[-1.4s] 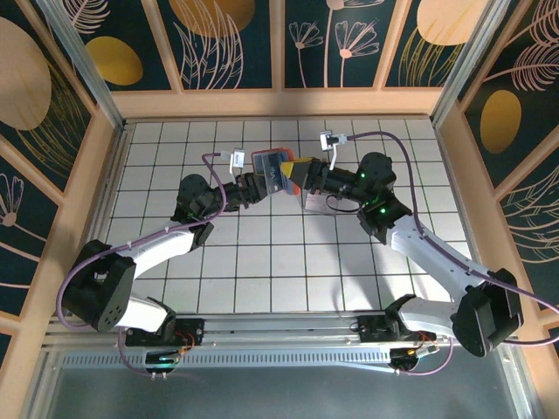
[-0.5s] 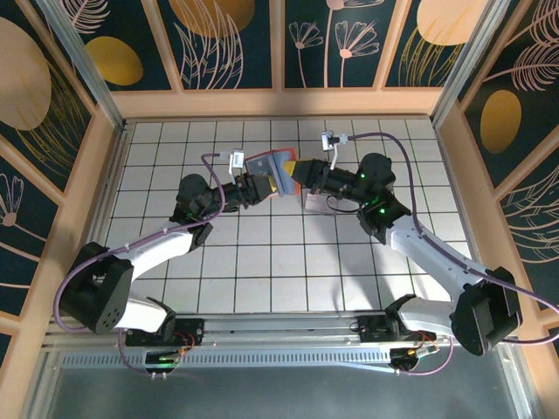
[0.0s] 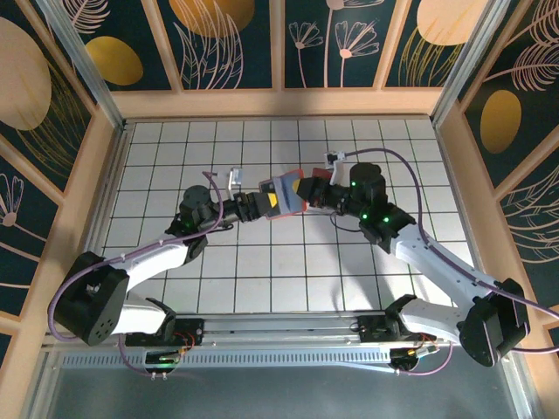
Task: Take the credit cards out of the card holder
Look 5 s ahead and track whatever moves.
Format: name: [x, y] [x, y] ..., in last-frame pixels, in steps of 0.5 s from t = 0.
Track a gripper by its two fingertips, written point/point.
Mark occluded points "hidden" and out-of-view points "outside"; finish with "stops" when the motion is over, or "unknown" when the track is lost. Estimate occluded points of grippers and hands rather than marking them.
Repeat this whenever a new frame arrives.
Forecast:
red card holder with clear sleeves: [283, 195] [288, 214] [293, 234] [295, 243] [292, 238] stops
robot's left gripper: [269, 196]/[277, 197] [229, 207]/[248, 198] [259, 212]/[276, 212] [284, 235]/[294, 237] [281, 229]/[291, 231] [280, 233]/[287, 234] [282, 230]/[289, 232] [298, 229]/[303, 230] [300, 230]/[305, 232] [293, 228]/[303, 231] [278, 236]/[282, 236]
robot's right gripper: [294, 184]/[295, 185] [290, 216]/[291, 217] [302, 228]/[303, 229] [310, 233]/[311, 234] [304, 227]/[305, 228] [304, 226]/[308, 229] [317, 206]/[328, 213] [328, 202]/[334, 206] [310, 225]/[313, 226] [313, 235]/[314, 236] [312, 231]/[314, 232]

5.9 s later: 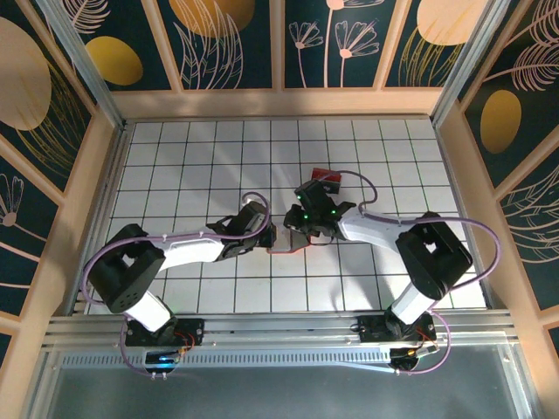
robot's right gripper: [288, 223]/[291, 224] [286, 230]/[289, 231] [286, 231]/[291, 233] [287, 236]/[292, 238] [289, 240]/[294, 242] [289, 239]/[293, 241] [287, 229]/[290, 230] [285, 223]/[289, 225] [281, 232]/[285, 234] [285, 242]/[289, 244] [286, 238]/[290, 241]

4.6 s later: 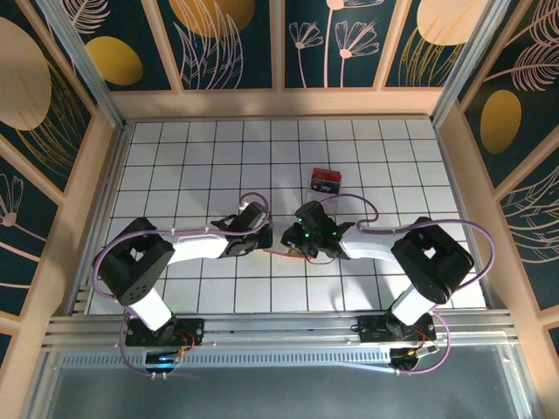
robot's left gripper: [264, 236]/[268, 236] [267, 235]/[269, 235] [269, 234]/[270, 234] [271, 233]/[271, 233] [272, 233]/[272, 233] [272, 232]/[272, 232] [272, 232]/[273, 232] [275, 226]/[278, 226] [281, 229]/[281, 229] stops
robot's right gripper: [285, 241]/[290, 244] [287, 240]/[292, 243] [290, 243]/[294, 246] [292, 239]/[294, 240] [294, 239]/[294, 239] [297, 239]/[297, 239] [299, 240]/[299, 240] [297, 237]/[297, 237] [297, 234]/[300, 236] [294, 231]/[298, 233] [295, 230]/[298, 231]

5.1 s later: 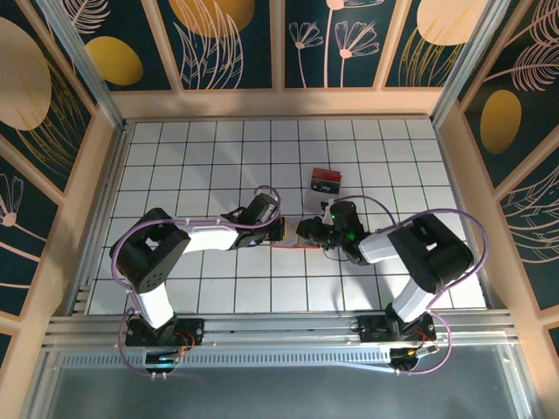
red card holder with clear sleeves: [295, 232] [294, 233] [293, 233] [293, 234] [289, 230] [285, 226] [283, 224] [283, 224] [282, 222] stops
robot's left gripper: [281, 229]/[281, 229] [278, 228]/[280, 228] [276, 227]/[280, 227] [276, 227]/[278, 227] [270, 228]/[275, 228] [274, 226]/[277, 226] [273, 225]/[276, 225] [276, 225]/[278, 225] [275, 223]/[278, 223] [265, 215]/[273, 215] [256, 201]/[273, 202]
robot's right gripper: [295, 229]/[297, 231] [292, 229]/[293, 231] [296, 229]/[296, 231] [299, 232]/[299, 232] [294, 228]/[294, 228] [288, 226]/[288, 226] [291, 224]/[291, 224] [286, 225]/[289, 227] [293, 222]/[293, 222] [304, 204]/[304, 204] [319, 187]/[320, 187]

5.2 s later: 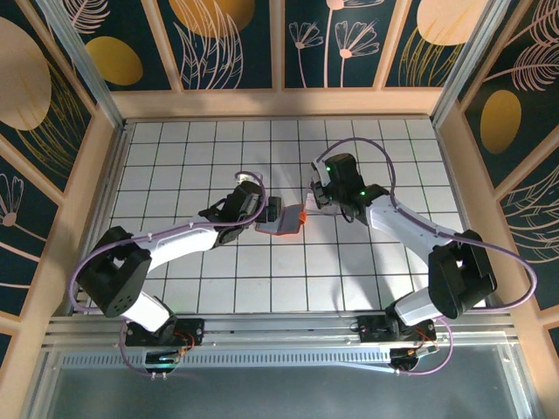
robot's right gripper: [320, 186]/[320, 186] [322, 185]/[322, 185] [321, 194]/[321, 194] [319, 196]/[319, 196] [311, 191]/[311, 191] [318, 195]/[318, 195] [319, 195]/[319, 194] [320, 196]/[320, 196] [324, 200]/[324, 200] [321, 202]/[321, 202] [316, 194]/[320, 190]

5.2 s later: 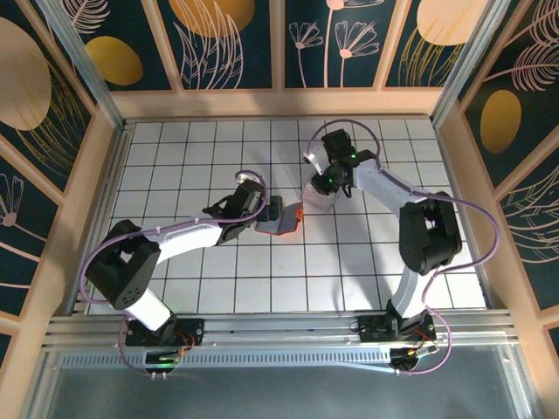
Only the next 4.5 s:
red card holder with clear sleeves: [279, 219] [279, 219] [279, 219] [279, 222] [279, 227] [279, 230] stops
robot's left gripper: [246, 200]/[275, 201] [232, 195]/[261, 190] [225, 201]/[253, 193] [228, 204]/[256, 196] [237, 210]/[261, 204] [248, 232]/[263, 229] [257, 234]/[265, 232] stops
robot's right gripper: [317, 185]/[322, 181] [308, 181]/[319, 178] [288, 217]/[307, 217] [291, 221]/[295, 222] [295, 231]/[296, 231] [299, 236]/[304, 236] [297, 236]/[300, 236] [297, 236]/[303, 237] [287, 216]/[298, 217] [269, 220]/[287, 220]

